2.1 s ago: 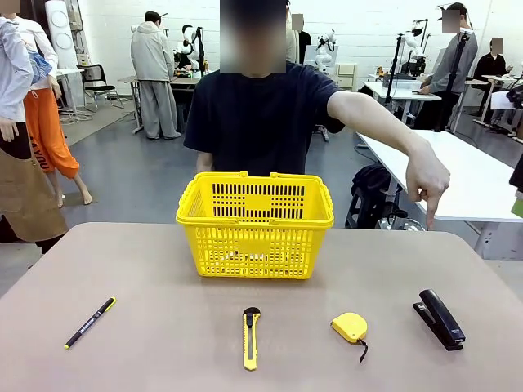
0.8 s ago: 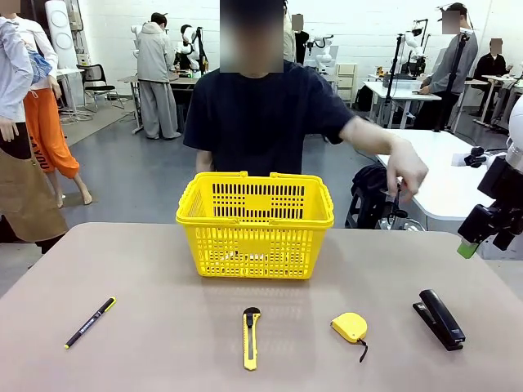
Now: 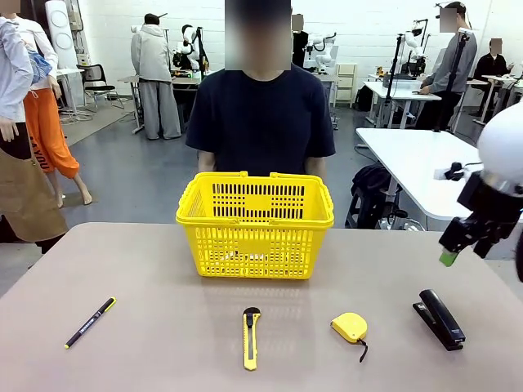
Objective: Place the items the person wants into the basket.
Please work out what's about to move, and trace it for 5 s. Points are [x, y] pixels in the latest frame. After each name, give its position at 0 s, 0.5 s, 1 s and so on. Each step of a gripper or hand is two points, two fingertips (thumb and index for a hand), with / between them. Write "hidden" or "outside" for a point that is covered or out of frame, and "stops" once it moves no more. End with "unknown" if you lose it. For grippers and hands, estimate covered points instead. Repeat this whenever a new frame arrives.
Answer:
black stapler: [440, 320] [440, 320] [440, 320] [440, 320] [444, 320] [464, 303] [492, 260] [510, 213] [513, 204] [440, 174] [349, 147]
robot's right gripper: [477, 256]/[444, 263] [450, 280]/[421, 289] [447, 293]/[419, 301] [439, 310]/[428, 314] [439, 312]/[436, 313] [451, 306]/[441, 307] [504, 228]/[491, 227] [514, 198]/[499, 197] [514, 197]/[499, 196] [446, 161]/[435, 165] [324, 141]/[319, 147]

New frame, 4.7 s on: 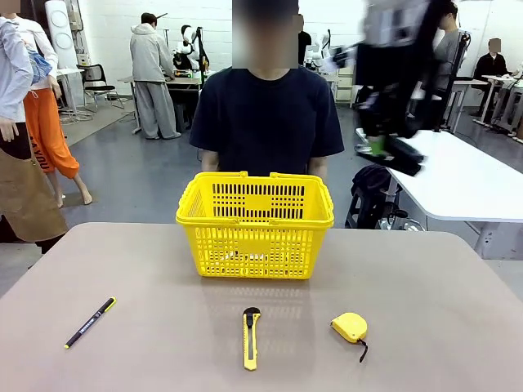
black stapler: [391, 154] [321, 142] [293, 163] [292, 164] [290, 168] [285, 186] [281, 201] [279, 205] [275, 216] [268, 229] [253, 241]
robot's right gripper: [378, 146]/[369, 152] [311, 137]/[308, 143] [283, 158]/[282, 163] [281, 161]/[280, 166] [281, 161]/[280, 166] [277, 181]/[278, 186] [271, 200]/[273, 204] [270, 200]/[272, 204] [267, 209]/[268, 214] [261, 210]/[265, 219] [261, 204]/[266, 216]

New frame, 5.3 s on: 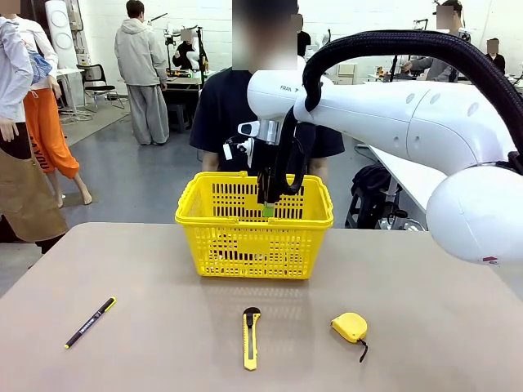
robot's right gripper: [261, 204]/[266, 217] [265, 195]/[268, 207] [310, 182]/[306, 194] [367, 239]/[365, 260] [359, 240]/[356, 261] [358, 239]/[355, 259] [365, 231]/[361, 252] [475, 195]/[472, 221] outside outside outside

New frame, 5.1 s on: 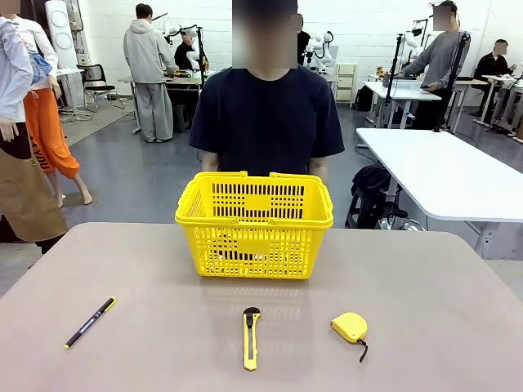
person's hand: outside outside outside outside outside [305, 127]/[309, 131] [318, 125]/[329, 129] [328, 164]/[338, 180] [337, 203]/[346, 230] [344, 217]/[352, 247] [348, 213]/[356, 242]

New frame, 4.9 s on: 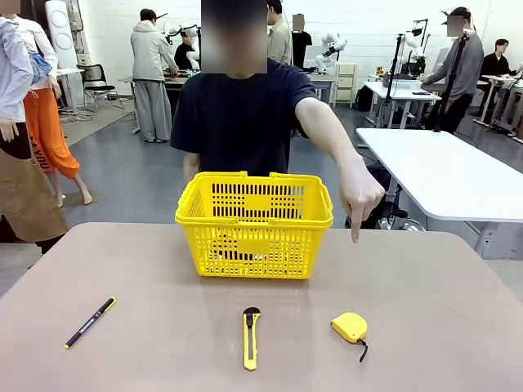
person's hand: [347, 214]/[355, 243] [352, 212]/[358, 239] [351, 212]/[355, 238] [350, 213]/[355, 241] [350, 215]/[354, 243] [349, 220]/[355, 247] [346, 212]/[348, 229] [357, 211]/[367, 218] outside outside outside
robot's right gripper: outside [521, 175]/[494, 185] [476, 209]/[436, 214] [474, 211]/[433, 216] [457, 223]/[414, 229] [402, 266]/[358, 269] [390, 291]/[348, 294] [390, 290]/[349, 293] [384, 304]/[343, 311] [372, 322]/[333, 334] [372, 315]/[334, 326]

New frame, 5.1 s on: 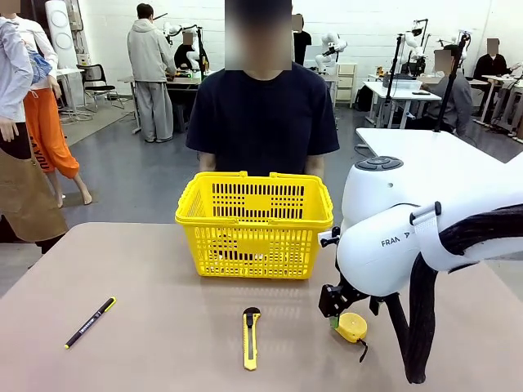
yellow tape measure: [350, 327] [350, 327] [350, 327] [351, 327] [353, 320] [364, 283] [375, 249] [373, 245] [361, 231] [307, 177] [280, 176]
robot's right gripper: [371, 314]/[334, 324] [369, 317]/[332, 327] [368, 323]/[332, 334] [354, 329]/[344, 333] [353, 328]/[344, 331] [372, 287]/[342, 293] [387, 247]/[352, 250] [387, 248]/[351, 250] [385, 246]/[350, 248] [312, 176]/[283, 175] [282, 175]/[257, 176]

